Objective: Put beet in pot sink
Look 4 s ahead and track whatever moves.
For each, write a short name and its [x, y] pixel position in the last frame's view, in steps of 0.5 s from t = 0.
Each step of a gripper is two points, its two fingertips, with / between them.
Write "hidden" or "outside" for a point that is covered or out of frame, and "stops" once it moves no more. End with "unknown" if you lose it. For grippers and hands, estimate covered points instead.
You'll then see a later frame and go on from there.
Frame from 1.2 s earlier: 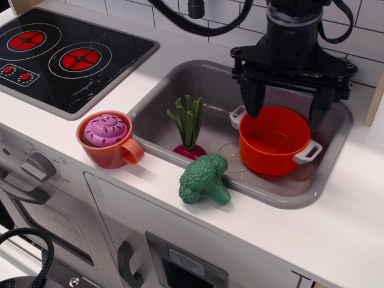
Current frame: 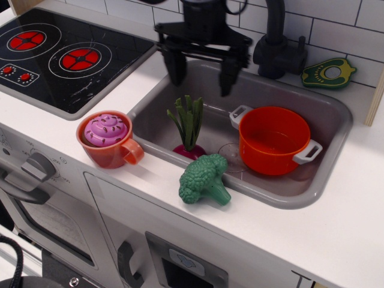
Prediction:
purple toy beet with green leaves: [189, 134] [189, 134] [191, 136] [192, 134] [209, 112] [239, 107] [275, 116] [272, 120] [271, 122]
black robot gripper: [178, 85]/[225, 95] [159, 105]/[204, 116] [172, 120]/[202, 128] [184, 125]/[198, 128] [201, 97]/[213, 98] [230, 89]/[243, 90] [268, 100]/[281, 101] [260, 88]/[298, 89] [256, 81]/[309, 82]

